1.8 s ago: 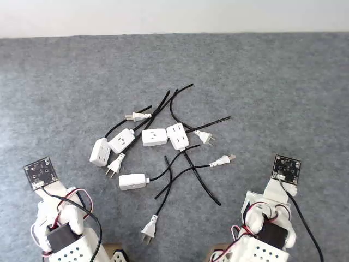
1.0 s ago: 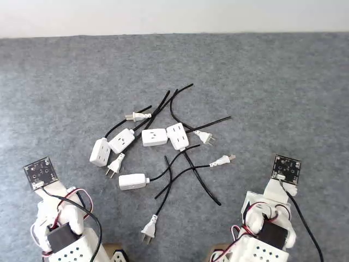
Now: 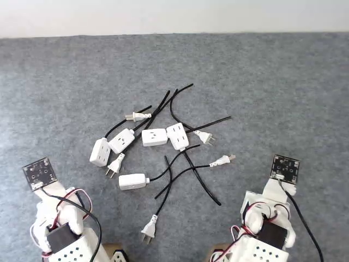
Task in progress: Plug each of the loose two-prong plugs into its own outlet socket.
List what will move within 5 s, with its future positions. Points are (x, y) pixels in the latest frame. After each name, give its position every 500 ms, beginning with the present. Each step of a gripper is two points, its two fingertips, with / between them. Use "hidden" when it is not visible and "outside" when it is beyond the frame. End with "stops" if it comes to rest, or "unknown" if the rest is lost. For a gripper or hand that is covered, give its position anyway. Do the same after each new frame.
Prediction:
left gripper: (73, 194)/(77, 193) (79, 191)/(83, 190) (91, 179)/(95, 178) (104, 164)/(107, 164) (100, 164)/(104, 164) (112, 170)/(120, 172) (124, 173)/(133, 186) (129, 175)/(136, 195) (138, 176)/(151, 187) (178, 185)/(193, 194) (178, 188)/(193, 196)
right gripper: (252, 196)/(257, 198) (252, 196)/(256, 197) (250, 195)/(254, 196) (248, 194)/(252, 195) (243, 173)/(248, 174) (252, 168)/(256, 169) (259, 172)/(263, 172) (260, 170)/(263, 171) (261, 167)/(265, 168) stops

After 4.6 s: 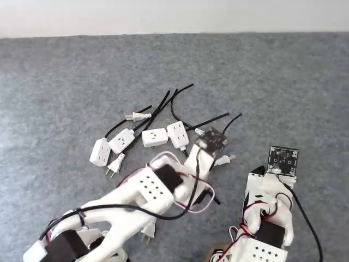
white two-prong plug with black cord: (149, 228) (149, 228) (149, 228) (149, 228) (149, 228) (149, 228) (150, 229) (149, 219) (159, 182) (165, 167) (167, 166)
left gripper: (187, 187)/(202, 196) (176, 188)/(190, 196) (166, 188)/(179, 196) (157, 190)/(169, 196) (155, 195)/(167, 200) (155, 202)/(169, 209) (155, 210)/(162, 213) (155, 200)/(161, 204) (162, 167)/(167, 169) (163, 153)/(171, 156) (156, 160)/(167, 163)

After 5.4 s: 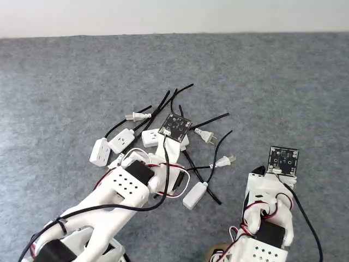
white outlet socket with black cord: (195, 195) hidden (206, 201) (206, 201) hidden hidden hidden (206, 202) hidden hidden hidden
white two-prong plug with black cord: (222, 162) (222, 162) (222, 162) (222, 162) (222, 162) (222, 162) (222, 162) (222, 162) (222, 162) (218, 156) (215, 152)
left gripper: (166, 180)/(178, 185) (182, 192)/(198, 200) (190, 200)/(207, 208) (193, 201)/(209, 210) (196, 205)/(212, 216) (197, 205)/(214, 216) (196, 202)/(221, 207) (196, 200)/(225, 205) (198, 203)/(219, 211) (185, 185)/(202, 191) (176, 174)/(193, 178)

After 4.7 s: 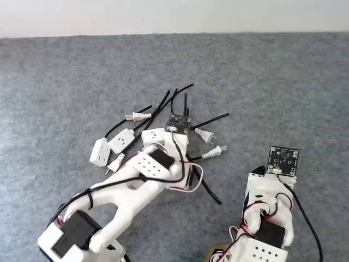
left gripper: (175, 173)/(192, 177) (176, 175)/(193, 178) (177, 177)/(195, 179) (177, 191)/(225, 214) (174, 186)/(217, 190) (139, 175)/(166, 177) (104, 164)/(115, 164) (93, 161)/(100, 160) (90, 159)/(97, 158) stops
right gripper: (262, 166)/(265, 167) (262, 166)/(265, 167) (262, 166)/(265, 167) (262, 166)/(265, 167) (262, 166)/(265, 167) (265, 163)/(269, 164) (268, 159)/(273, 161) (239, 152)/(247, 152) (196, 149)/(206, 146) (171, 153)/(181, 149) (165, 155)/(177, 152)

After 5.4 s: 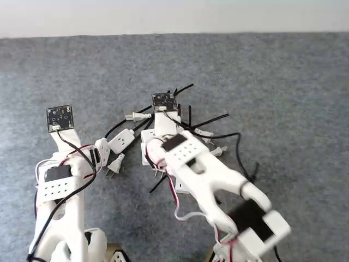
white two-prong plug with black cord: (162, 164) (162, 165) (162, 165) (162, 165) (165, 167) (165, 169) (159, 178) stops
right gripper: (158, 157)/(170, 154) (159, 156)/(171, 155) (162, 157)/(173, 156) (163, 157)/(174, 157) (164, 160)/(173, 160) (163, 162)/(172, 162) (155, 170)/(164, 169) stops

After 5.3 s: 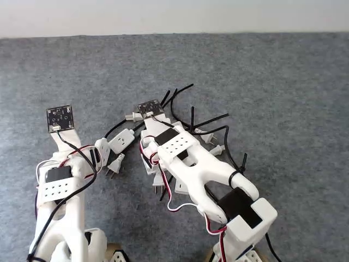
white two-prong plug with black cord: (159, 180) (159, 180) (151, 190) (156, 183) (165, 172) (173, 162) hidden hidden hidden (189, 159) (194, 164)
white outlet socket with black cord: (100, 152) (100, 152) (100, 152) (105, 152) (110, 152) (116, 153) hidden hidden (131, 154) stops
white outlet socket with black cord: (122, 141) (122, 141) (122, 141) (124, 141) (128, 142) (131, 142) (140, 146) stops
white outlet socket with black cord: (154, 137) (154, 137) (154, 137) (154, 137) (155, 137) (155, 137) (162, 136) stops
white two-prong plug with black cord: (116, 165) (116, 165) (116, 165) (118, 166) (122, 168) (125, 170) (139, 174) stops
left gripper: (89, 158)/(96, 157) (89, 158)/(96, 157) (92, 158)/(99, 157) (95, 157)/(102, 157) (98, 156)/(105, 156) (100, 155)/(107, 156) (116, 154)/(123, 156) (117, 152)/(124, 154) (113, 149)/(120, 150) stops
right gripper: (155, 171)/(164, 170) (155, 172)/(164, 170) (145, 183)/(154, 180) (149, 179)/(157, 175) (157, 171)/(165, 165) (166, 163)/(173, 156) (152, 172)/(159, 166) (156, 171)/(164, 166) (179, 154)/(188, 151) (187, 152)/(196, 152) (191, 157)/(200, 157)

